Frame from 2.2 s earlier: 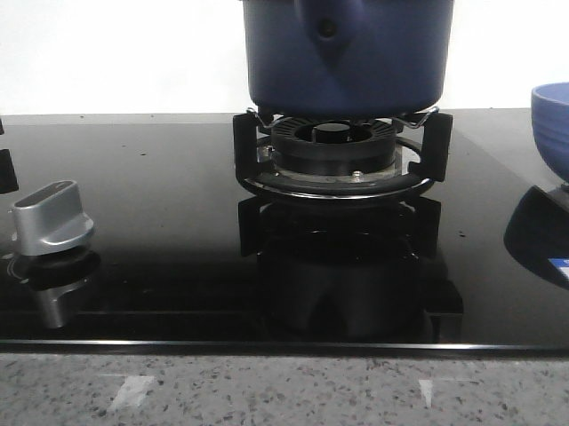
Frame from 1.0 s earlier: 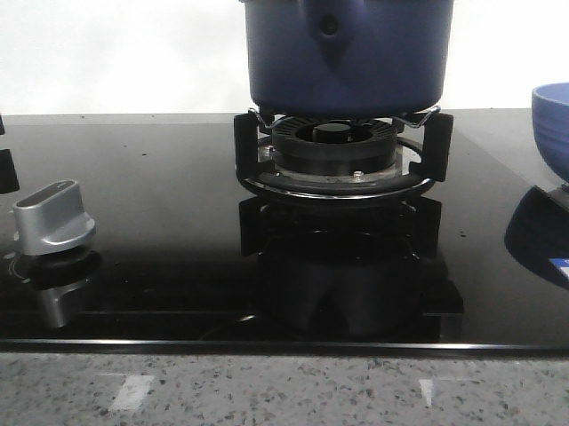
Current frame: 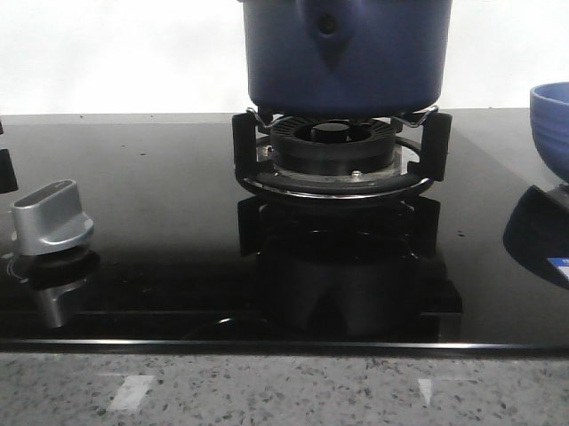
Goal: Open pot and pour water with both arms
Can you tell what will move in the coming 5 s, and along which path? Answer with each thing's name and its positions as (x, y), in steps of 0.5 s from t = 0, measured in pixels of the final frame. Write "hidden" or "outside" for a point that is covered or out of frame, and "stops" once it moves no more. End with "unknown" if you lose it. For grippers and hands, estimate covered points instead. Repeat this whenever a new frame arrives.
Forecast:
light blue bowl: (553, 130) (553, 130) (553, 130) (555, 106) (557, 37) hidden hidden hidden hidden hidden hidden

